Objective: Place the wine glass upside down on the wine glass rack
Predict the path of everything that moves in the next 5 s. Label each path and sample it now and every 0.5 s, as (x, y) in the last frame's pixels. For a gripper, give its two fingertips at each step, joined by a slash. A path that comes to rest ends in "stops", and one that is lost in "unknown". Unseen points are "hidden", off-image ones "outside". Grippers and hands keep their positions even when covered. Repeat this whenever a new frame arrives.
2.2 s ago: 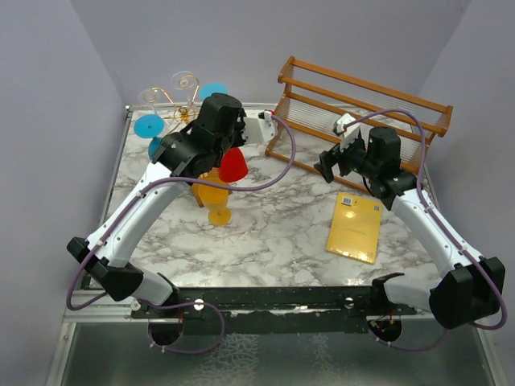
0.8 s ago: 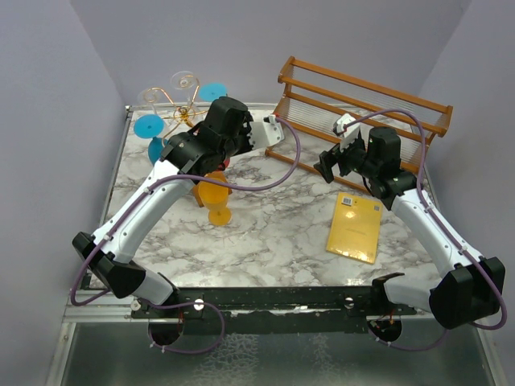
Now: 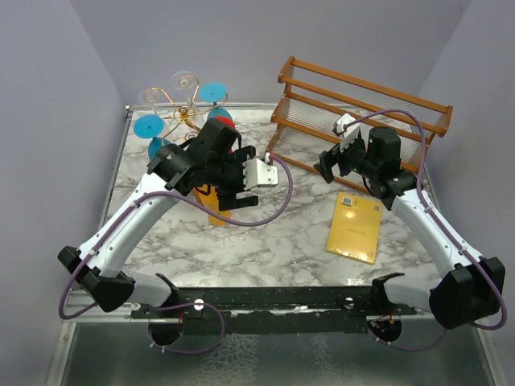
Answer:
yellow wine glass: (214, 197) (214, 197) (214, 197) (222, 201) (252, 185) (279, 124) (286, 99) (287, 98) (287, 99) (290, 113) (295, 136)
robot's left gripper: (245, 174)/(246, 205) (226, 192)/(227, 216) (216, 195)/(217, 207) (225, 208)/(225, 209) (246, 198)/(246, 199) (270, 134)/(271, 134) (275, 111)/(276, 112) (275, 114)/(276, 114) (277, 113)/(277, 113) (277, 115)/(278, 116) (254, 116)/(268, 147)
robot's right gripper: (315, 164)/(336, 146) (315, 165)/(336, 146) (315, 165)/(336, 146) (315, 165)/(336, 146) (315, 165)/(337, 146) (329, 125)/(353, 110) (315, 115)/(330, 105) (311, 115)/(319, 109) (310, 111)/(312, 110) (312, 106)/(313, 105) (324, 104)/(325, 104)

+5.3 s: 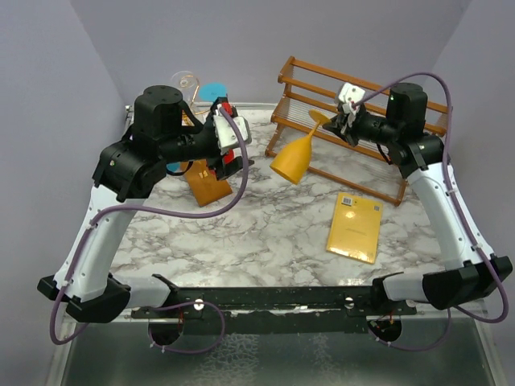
yellow wine glass: (298, 151) (284, 205) (283, 213) (281, 216) (279, 219) (262, 216) (225, 199) (202, 174) (200, 167) (197, 160) (197, 155)
robot's left gripper: (247, 126)/(255, 161) (262, 147)/(265, 174) (273, 164)/(271, 180) (275, 177)/(274, 185) (276, 182)/(276, 183) (258, 179)/(257, 180) (214, 160)/(214, 161) (181, 139)/(181, 140) (183, 134)/(183, 135) (180, 129)/(180, 130) (177, 125)/(178, 125)
robot's right gripper: (322, 125)/(323, 124) (293, 168)/(293, 166) (286, 176)/(286, 174) (285, 179)/(284, 178) (283, 183)/(282, 181) (287, 188)/(285, 159) (289, 189)/(291, 155) stops

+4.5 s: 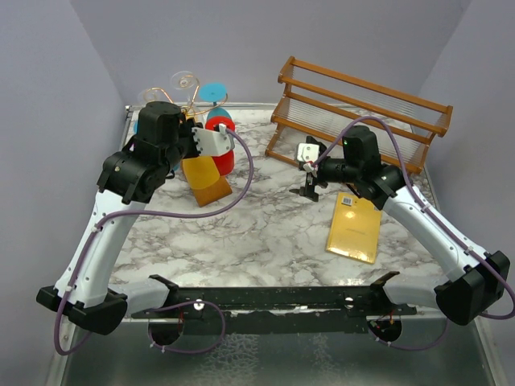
yellow wine glass: (197, 160) (197, 155) (196, 154) (193, 155) (191, 156) (189, 160) (187, 163) (188, 166) (190, 168) (190, 167) (190, 163)
robot's left gripper: (180, 129)/(180, 130) (177, 124)/(178, 125) (176, 125)/(176, 126) (172, 124)/(172, 124) (168, 127)/(168, 127) (166, 134)/(167, 135) (165, 135)/(165, 136) (171, 135)/(171, 135) (179, 137)/(180, 141) (184, 139)/(186, 147) (188, 143)/(190, 152)

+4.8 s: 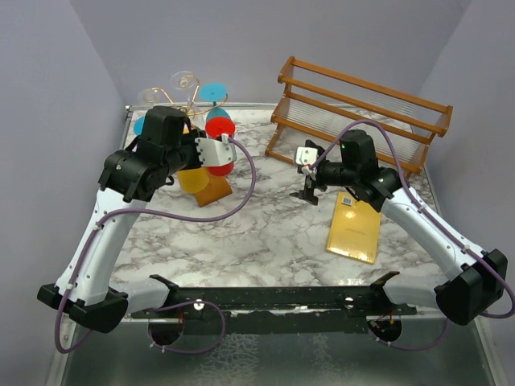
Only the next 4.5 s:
robot's left gripper: (186, 142)/(188, 150) (190, 142)/(194, 156) (175, 112)/(198, 145) (135, 114)/(174, 127) (112, 130)/(154, 131) (107, 132)/(149, 131) (111, 129)/(153, 129) (97, 136)/(141, 134) (106, 138)/(149, 138) (109, 140)/(151, 141)
robot's right gripper: (289, 194)/(294, 161) (289, 193)/(294, 160) (297, 166)/(315, 138) (313, 139)/(343, 122) (333, 131)/(369, 116) (352, 143)/(389, 128) (369, 142)/(407, 128) (373, 149)/(412, 133) (368, 149)/(406, 133) (371, 150)/(409, 135)

